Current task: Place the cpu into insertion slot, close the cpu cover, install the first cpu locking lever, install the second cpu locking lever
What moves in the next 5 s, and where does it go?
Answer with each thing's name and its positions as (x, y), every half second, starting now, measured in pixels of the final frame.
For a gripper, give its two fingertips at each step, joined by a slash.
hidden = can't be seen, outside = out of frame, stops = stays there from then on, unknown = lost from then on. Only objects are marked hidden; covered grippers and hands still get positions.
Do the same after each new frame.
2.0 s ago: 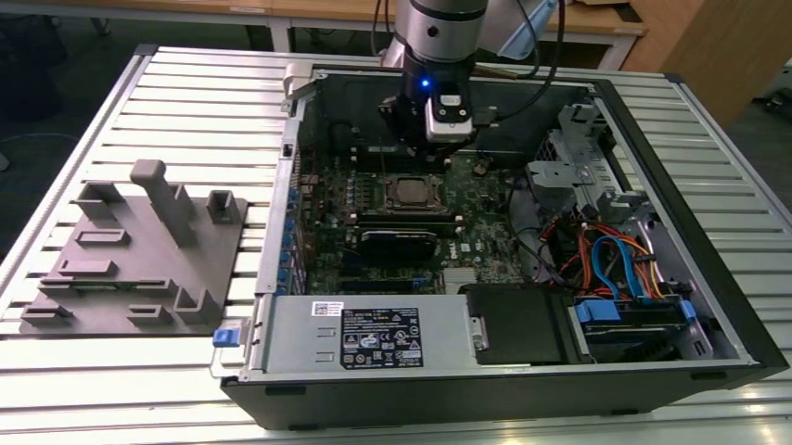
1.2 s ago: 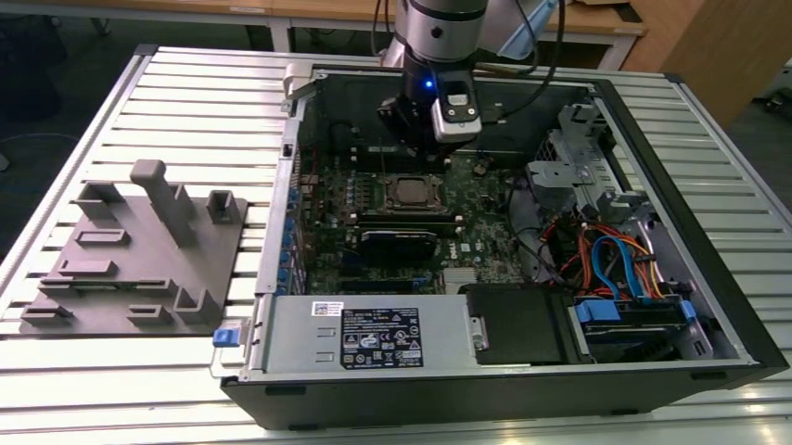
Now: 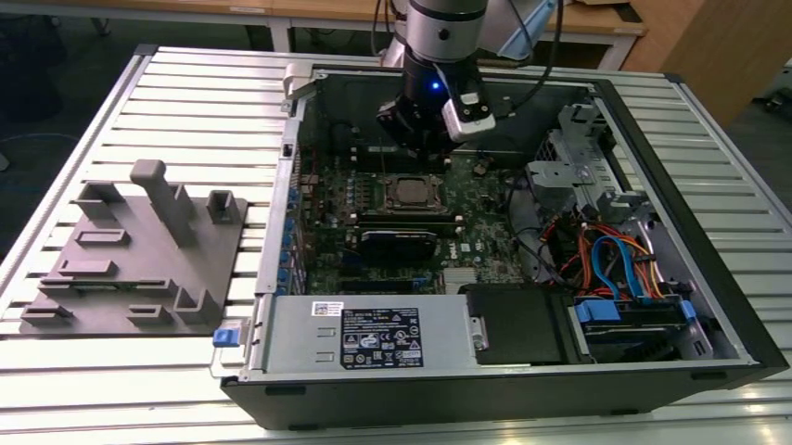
gripper: (419, 180)/(419, 180) (419, 180)/(419, 180) (419, 180)/(419, 180) (419, 180)/(419, 180) (419, 180)/(418, 180) (415, 180)/(415, 180) (411, 180)/(410, 180) (405, 179)/(404, 179) (400, 177)/(399, 177) (389, 178)/(389, 178) (378, 178)/(377, 178)

